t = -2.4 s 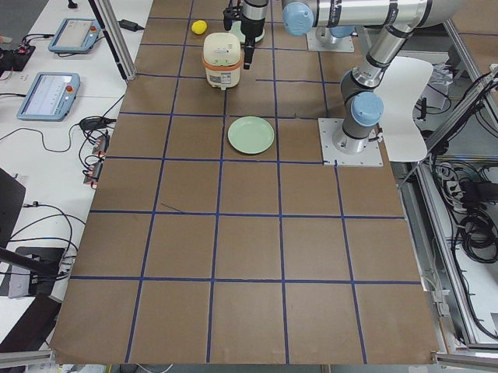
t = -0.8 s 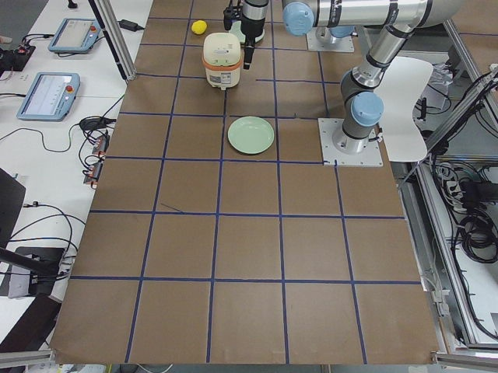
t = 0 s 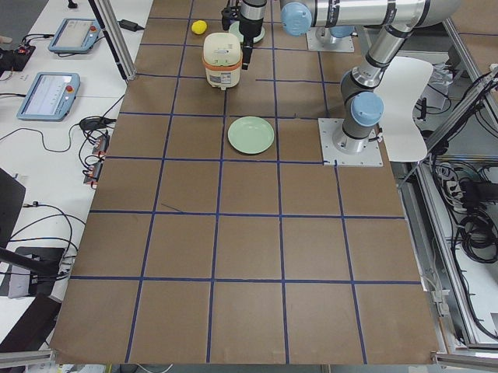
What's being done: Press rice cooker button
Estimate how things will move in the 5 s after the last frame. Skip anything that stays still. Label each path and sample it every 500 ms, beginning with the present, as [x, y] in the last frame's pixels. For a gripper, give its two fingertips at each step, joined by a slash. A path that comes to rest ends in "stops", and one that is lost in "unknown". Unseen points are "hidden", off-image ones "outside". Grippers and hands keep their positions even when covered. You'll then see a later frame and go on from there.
robot's left gripper: [244, 69]/[245, 54] [234, 69]/[234, 53] [236, 67]/[236, 52] [240, 68]/[241, 54] [241, 68]/[242, 54] [243, 67]/[244, 53] stops
robot's right gripper: outside outside outside outside outside outside outside [228, 11]/[228, 11] [225, 22]/[225, 22] [222, 27]/[222, 27] [222, 30]/[222, 30]

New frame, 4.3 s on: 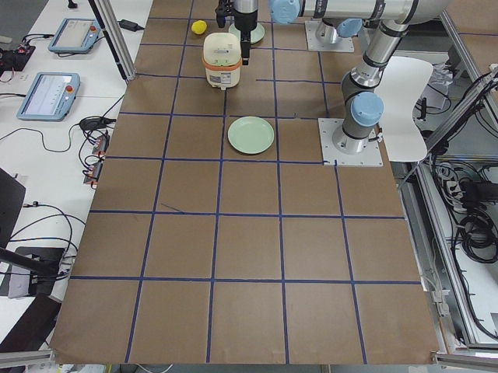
robot's right gripper: [223, 26]/[223, 26] [222, 30]/[222, 29] [222, 31]/[222, 31] [223, 33]/[223, 33] [223, 34]/[223, 34] [223, 36]/[223, 36] [223, 32]/[223, 32] [223, 17]/[223, 12] outside outside outside

